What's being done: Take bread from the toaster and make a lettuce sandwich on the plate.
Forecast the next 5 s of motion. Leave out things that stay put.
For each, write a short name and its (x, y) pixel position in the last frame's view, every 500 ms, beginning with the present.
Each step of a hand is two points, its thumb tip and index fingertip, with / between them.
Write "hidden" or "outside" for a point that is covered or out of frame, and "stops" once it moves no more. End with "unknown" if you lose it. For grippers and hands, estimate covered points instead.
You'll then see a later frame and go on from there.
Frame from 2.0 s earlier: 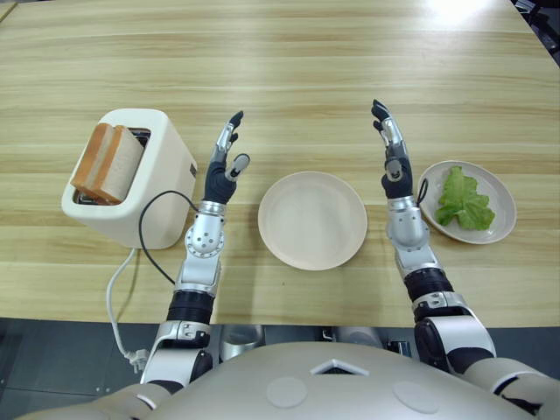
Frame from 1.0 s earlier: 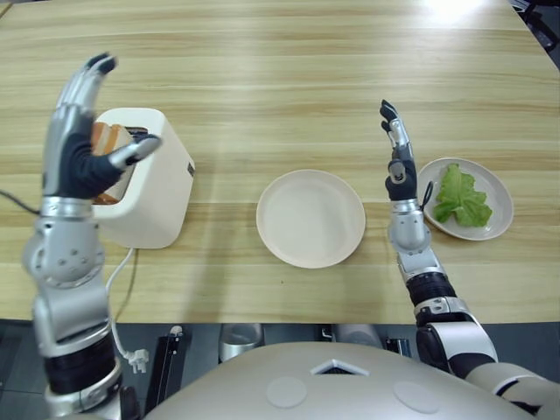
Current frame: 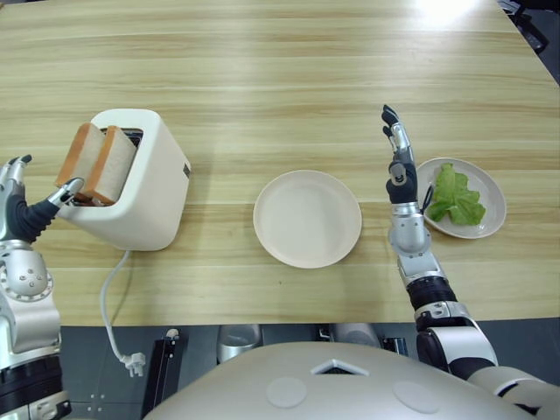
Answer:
slice of white bread: (90, 164) (95, 165) (97, 163) (96, 156) (79, 135) (4, 31) (227, 48) (293, 178) (297, 220) (282, 223) (280, 221)
slice of white bread: (115, 169) (117, 168) (121, 167) (123, 165) (125, 164) (126, 162) (124, 163) (124, 164) (121, 166) stops
green lettuce leaf: (455, 198) (455, 198) (457, 198) (460, 199) (461, 200) (462, 199) (458, 193) (483, 200) (482, 201) (473, 206) (464, 192)
matte beige plate: (307, 219) (307, 219) (309, 219) (312, 219) (312, 219) (313, 218) (310, 215) (312, 217) (309, 217) (290, 214) (287, 213)
glossy beige plate: (458, 198) (458, 198) (461, 199) (464, 199) (465, 200) (466, 201) (463, 196) (499, 201) (497, 202) (487, 206) (484, 209)
left robot hand: (82, 180)/(31, 157) (95, 191)/(55, 162) (97, 178)/(70, 159) (97, 163)/(72, 147) (69, 136)/(39, 123) outside (213, 39)/(185, 10) (284, 164)/(280, 143) (292, 206)/(291, 186) (291, 192)/(285, 180) (282, 169)/(278, 147)
right robot hand: (396, 167)/(384, 106) (396, 167)/(384, 106) (439, 157)/(445, 97) (466, 164)/(486, 143) (460, 165)/(479, 144) (437, 199)/(458, 166) (446, 220)/(476, 188) (462, 210)/(473, 191) (462, 208)/(467, 191) (452, 204)/(458, 186) (443, 186)/(449, 168)

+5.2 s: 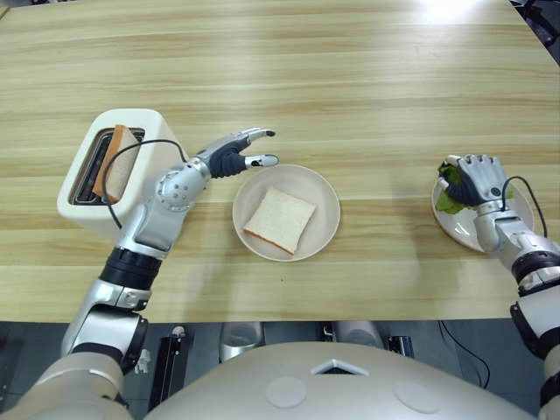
slice of white bread: (119, 166) (118, 166) (118, 163) (118, 162) (120, 161) (128, 159) (136, 156) (135, 156) (140, 154) (157, 118) (177, 74)
green lettuce leaf: (461, 187) (414, 154) (340, 174) (298, 201) (284, 218) (281, 228) (279, 233) stops
left robot hand: (278, 160)/(275, 133) (252, 140)/(248, 108) (137, 110)/(94, 74) (92, 136)/(31, 104) (132, 166)/(84, 137) (159, 168)/(114, 136) (167, 167)/(125, 134) (145, 156)/(124, 139) (145, 153)/(129, 138) (155, 112)/(140, 92) (166, 60)/(153, 36)
right robot hand: (439, 179)/(445, 161) (395, 144)/(397, 123) (319, 169)/(313, 150) (275, 200)/(265, 185) (261, 218)/(250, 205) (257, 229)/(241, 205) (257, 221)/(236, 177) (275, 165)/(254, 106) (309, 177)/(298, 129) (319, 190)/(312, 161) (323, 202)/(318, 192)

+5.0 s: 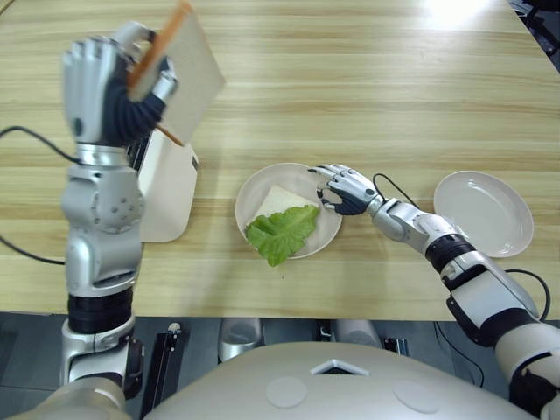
slice of white bread: (177, 74) (204, 108) (213, 120) (216, 126) (216, 127) (216, 128) (216, 128) (217, 129) (219, 132) stops
green lettuce leaf: (280, 233) (274, 237) (273, 237) (273, 238) (272, 243) (271, 247) (271, 247) (270, 245) (270, 245) (271, 242) (274, 233)
left robot hand: (166, 60)/(153, 36) (199, 92)/(191, 73) (208, 105)/(201, 87) (212, 111)/(206, 94) (213, 112)/(207, 96) (213, 113)/(207, 96) (213, 113)/(208, 96) (213, 114)/(208, 98) (216, 118)/(210, 101) (218, 121)/(212, 105) (218, 122)/(213, 106)
right robot hand: (323, 202)/(318, 192) (312, 217)/(302, 178) (297, 229)/(282, 185) (296, 218)/(290, 201) (293, 217)/(287, 199) (288, 223)/(278, 191) (284, 231)/(272, 196) (281, 232)/(274, 216) (281, 228)/(274, 219) (282, 225)/(276, 217) (283, 213)/(277, 206)

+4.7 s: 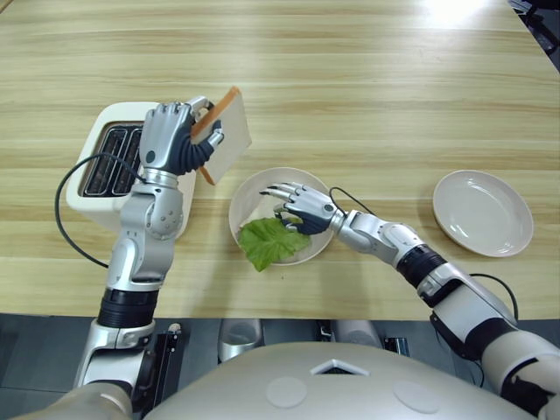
slice of white bread: (220, 136) (220, 136) (220, 137) (223, 139) (234, 146) (271, 191) (281, 210) (276, 213) (277, 217) stops
green lettuce leaf: (272, 241) (275, 228) (275, 220) (275, 228) stops
left robot hand: (218, 122)/(213, 106) (218, 123)/(213, 106) (220, 123)/(214, 108) (222, 125)/(217, 110) (233, 131)/(227, 115) (266, 169)/(264, 155) (286, 185)/(290, 174) (287, 186)/(293, 179) (288, 191)/(294, 186) stops
right robot hand: (283, 223)/(277, 215) (283, 207)/(277, 199) (284, 202)/(277, 190) (278, 212)/(268, 178) (288, 193)/(275, 143) (338, 153)/(345, 88) (351, 155)/(360, 89) (344, 196)/(339, 127) (347, 238)/(327, 160) (334, 280)/(295, 211) (304, 275)/(272, 216)

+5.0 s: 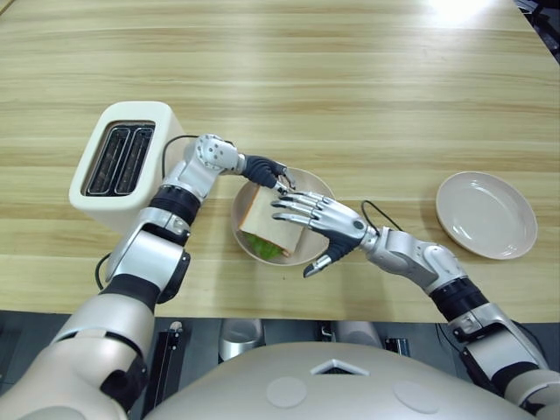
slice of white bread: (277, 223) (276, 224) (279, 227) (282, 230) (282, 229) (282, 228) (280, 224) (286, 199) (296, 161) (297, 146) (300, 145)
slice of white bread: (277, 220) (276, 220) (279, 223) (282, 225) (284, 220) (283, 219) (281, 215) (286, 192) (296, 155) (297, 140) (300, 139)
green lettuce leaf: (277, 228) (276, 229) (279, 232) (281, 233) (281, 230) (280, 228) (279, 225) (284, 201) (294, 164) (295, 149) (297, 148)
matte beige plate: (285, 217) (283, 218) (287, 222) (290, 225) (290, 224) (289, 223) (287, 219) (290, 196) (300, 161) (301, 146) (304, 145)
left robot hand: (288, 192)/(294, 187) (285, 197)/(289, 190) (302, 138)/(302, 114) (305, 91)/(302, 56) (248, 93)/(247, 68) (241, 196)/(244, 183) (257, 290)/(263, 285) (262, 257)/(268, 249) (273, 212)/(277, 204) (283, 191)/(283, 163) (290, 179)/(286, 122)
right robot hand: (304, 275)/(272, 216) (284, 279)/(254, 227) (289, 277)/(260, 231) (302, 263)/(277, 224) (344, 198)/(336, 174) (345, 231)/(341, 218) (321, 286)/(315, 278) (312, 260)/(306, 250) (317, 217)/(312, 206) (324, 193)/(313, 173) (333, 184)/(311, 149)

